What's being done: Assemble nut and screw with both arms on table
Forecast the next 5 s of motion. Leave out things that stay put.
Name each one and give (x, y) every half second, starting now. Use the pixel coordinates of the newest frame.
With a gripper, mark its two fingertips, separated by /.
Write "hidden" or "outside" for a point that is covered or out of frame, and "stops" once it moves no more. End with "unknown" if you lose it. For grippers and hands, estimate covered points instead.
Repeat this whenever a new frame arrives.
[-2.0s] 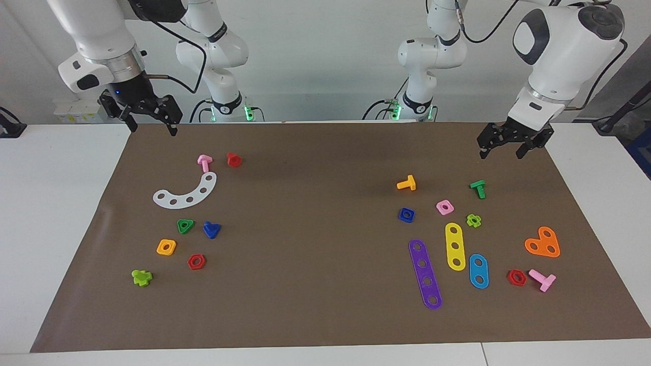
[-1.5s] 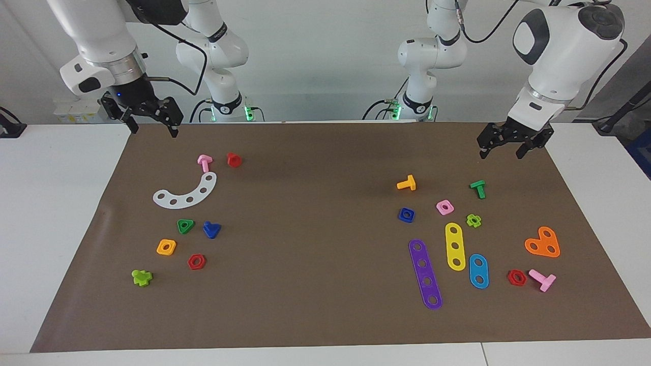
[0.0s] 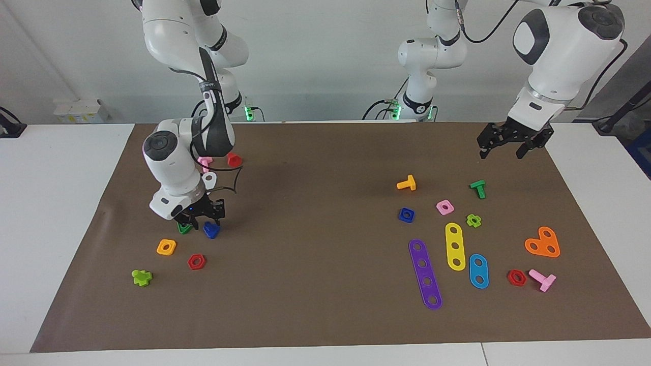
blue triangular-head screw: (212, 230) (212, 230) (212, 230) (215, 227) (250, 215) (301, 209) (322, 211) stops
robot's left gripper: (485, 155)/(519, 155) (485, 155)/(519, 155) (485, 155)/(519, 155) (485, 155)/(519, 155) (485, 155)/(519, 155) (485, 155)/(519, 155) (485, 155)/(519, 155) (485, 155)/(519, 155) (485, 155)/(519, 155) (479, 154)/(513, 154) (461, 154)/(496, 156)
robot's right gripper: (197, 227)/(218, 223) (201, 229)/(217, 226) (204, 228)/(215, 226) (207, 228)/(213, 227) (253, 207)/(259, 207) (303, 203)/(309, 204) (321, 210)/(327, 211) (321, 209)/(330, 211) (296, 197)/(324, 204) (223, 197)/(255, 204) (145, 166)/(179, 172)

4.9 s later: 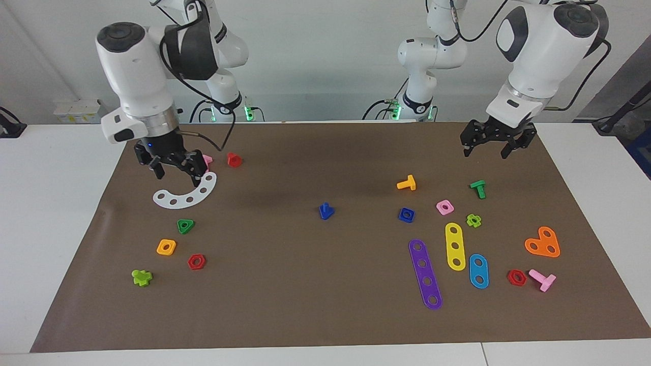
blue square nut: (406, 215) (406, 215) (406, 215) (406, 215) (406, 215) (406, 215) (406, 215) (406, 215) (406, 215) (406, 216) (388, 212)
robot's left gripper: (469, 153)/(503, 155) (436, 173)/(469, 175) (405, 203)/(434, 207) (388, 212)/(415, 219) (396, 213)/(420, 221) (397, 211)/(421, 220) (396, 210)/(417, 218) (398, 211)/(415, 218) (400, 212)/(413, 217) (400, 214)/(414, 218) (381, 211)/(395, 213)
robot's right gripper: (163, 177)/(196, 184) (115, 137)/(150, 142) (133, 134)/(169, 138) stops

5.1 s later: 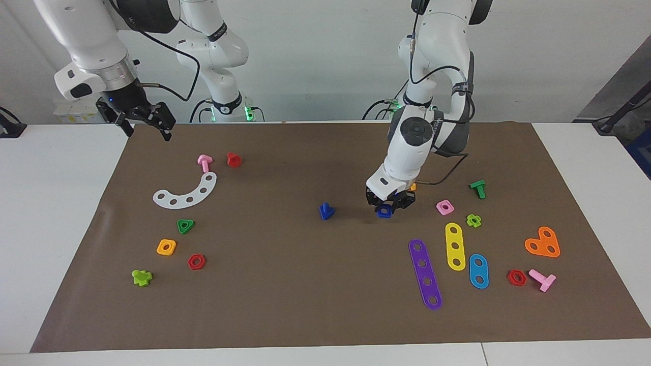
blue square nut: (384, 211) (353, 202) (336, 205) (328, 204) (327, 205) (327, 206) stops
robot's left gripper: (377, 210)/(391, 211) (345, 202)/(359, 202) (326, 205)/(341, 205) (320, 204)/(334, 203) (320, 204)/(334, 203) (319, 204)/(332, 203) (318, 207)/(332, 205) (318, 208)/(332, 207) (316, 208)/(335, 207) (313, 208)/(340, 206) (359, 207)/(390, 204)

